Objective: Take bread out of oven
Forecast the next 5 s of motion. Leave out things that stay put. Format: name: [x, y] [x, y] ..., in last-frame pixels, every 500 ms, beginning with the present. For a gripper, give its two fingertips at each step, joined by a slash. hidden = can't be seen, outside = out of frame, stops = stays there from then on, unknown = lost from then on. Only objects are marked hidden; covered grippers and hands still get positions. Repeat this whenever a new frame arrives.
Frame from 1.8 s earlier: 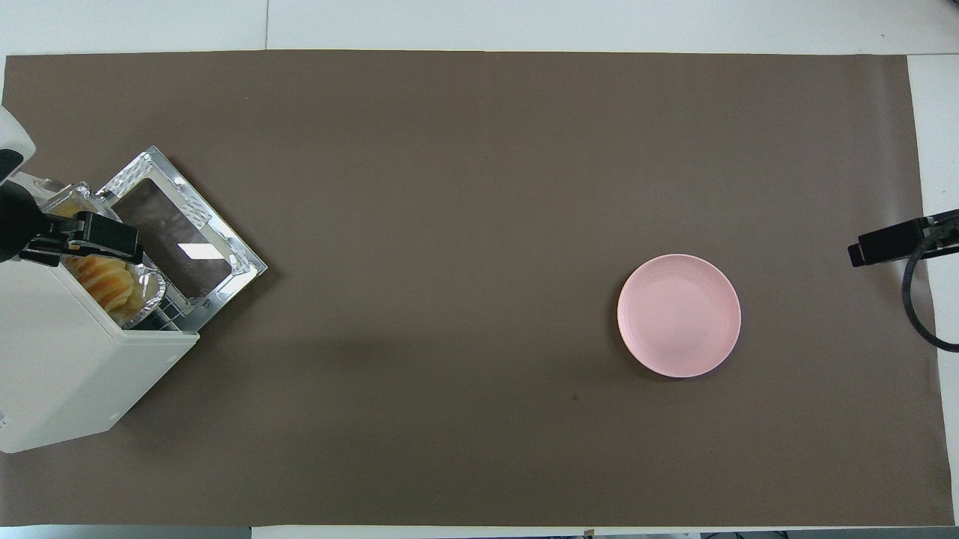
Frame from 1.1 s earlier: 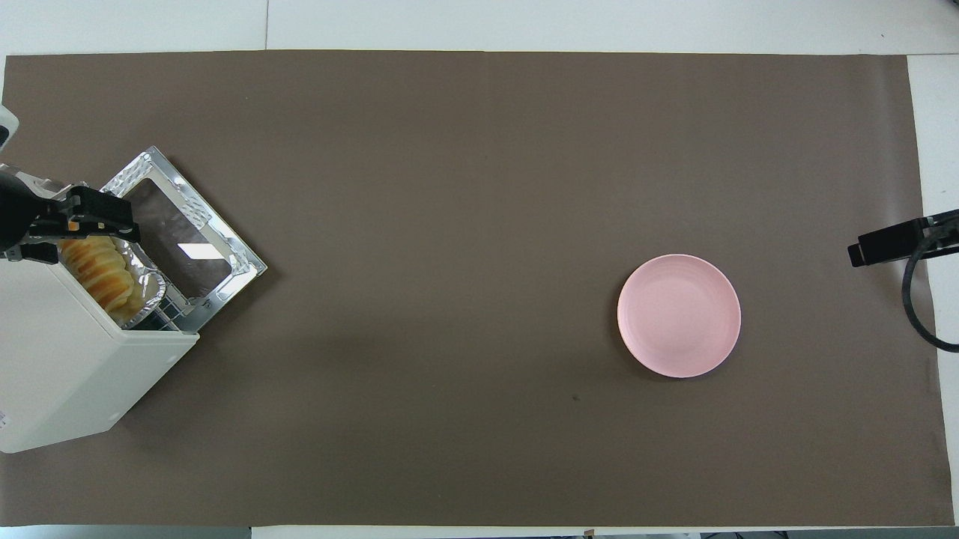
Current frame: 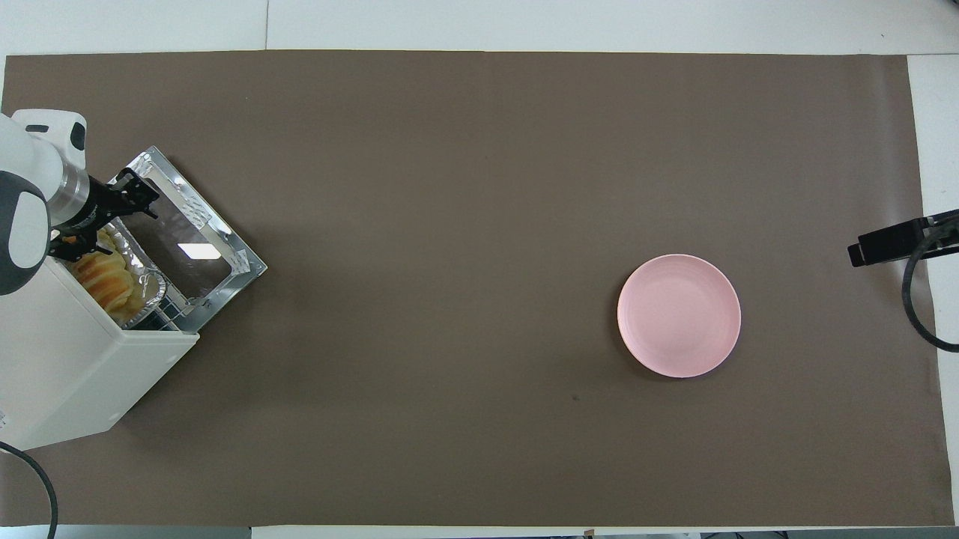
foil tray: [99, 258] [104, 275] [138, 264] [288, 265] [448, 264] [468, 266] [478, 266] stops
golden ridged bread: [99, 265] [105, 283] [140, 264] [282, 266] hidden hidden [468, 269] stops
robot's left gripper: [147, 209]/[101, 245] [144, 237]/[130, 252] [170, 215]/[169, 216] [347, 222]/[346, 222] [488, 256]/[486, 256] [513, 260]/[503, 261] [525, 242]/[472, 250] [290, 203]/[225, 218] [153, 252]/[79, 264] [148, 288]/[71, 296] [144, 292]/[67, 295]
robot's right gripper: [940, 241]/[857, 255] [940, 241]/[857, 255] [940, 241]/[857, 255] [939, 241]/[857, 255] [939, 241]/[857, 255] [943, 242]/[861, 256] [940, 243]/[858, 257] [811, 251]/[735, 265] [601, 261]/[538, 264] [530, 259]/[476, 260] [548, 237]/[497, 237]

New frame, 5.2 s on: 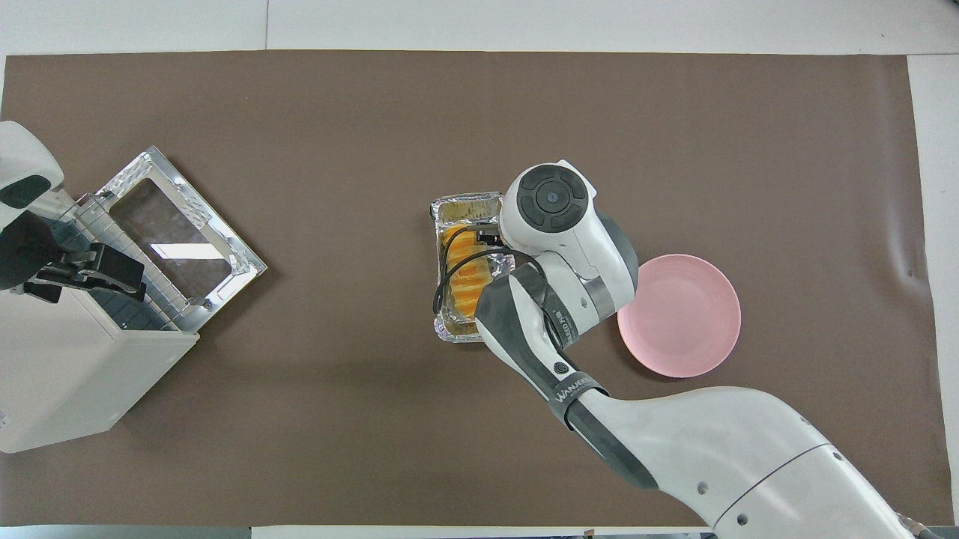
foil tray: [478, 266] [478, 266] [525, 230] [603, 172] [654, 167] [664, 162] [663, 160] [662, 160] [661, 160] [667, 160] [675, 159]
golden ridged bread: [468, 269] [468, 269] [512, 235] [588, 178] [639, 174] [649, 169] [648, 168] [647, 168] hidden hidden [664, 165]
robot's left gripper: [135, 290]/[55, 292] [132, 282]/[51, 282] [133, 280]/[52, 280] [133, 279]/[52, 278] stops
robot's right gripper: [545, 239]/[495, 239] [518, 239]/[511, 239] [530, 225]/[529, 225] [635, 145]/[634, 145] [680, 140]/[679, 140] [685, 130]/[684, 130] [703, 122]/[677, 128] [685, 127]/[635, 141] [670, 141]/[623, 155] [666, 145]/[629, 156] [662, 149]/[653, 152]

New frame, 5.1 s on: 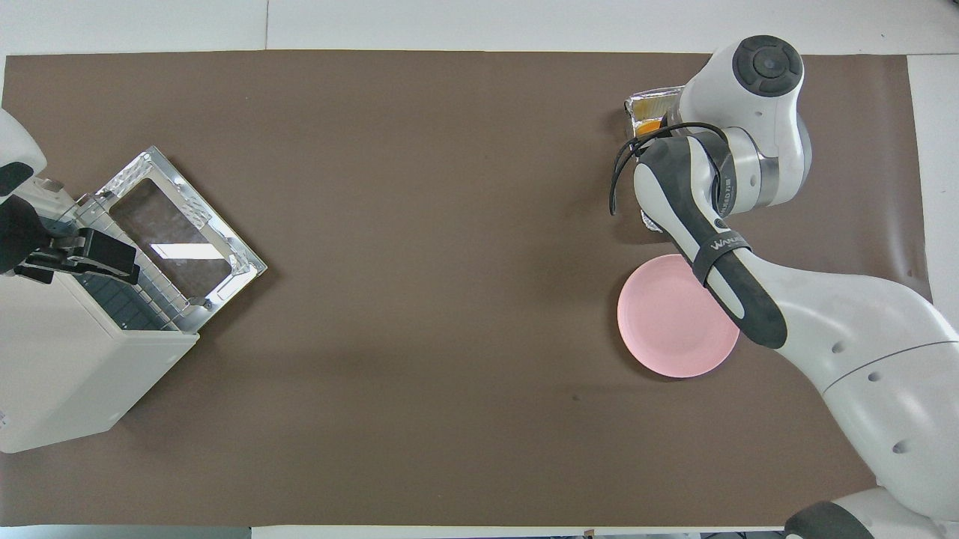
golden ridged bread: [664, 165] hidden [704, 187] [695, 266] [684, 317] [676, 322] stops
robot's right gripper: [663, 150]/[655, 153] [679, 153]/[674, 155] [703, 190]/[697, 192] [702, 274]/[696, 275] [685, 308]/[680, 309] [673, 308]/[668, 309] [697, 299]/[656, 306] [774, 262]/[712, 276] [884, 262]/[809, 285] [933, 263]/[852, 289] [944, 247]/[862, 270]

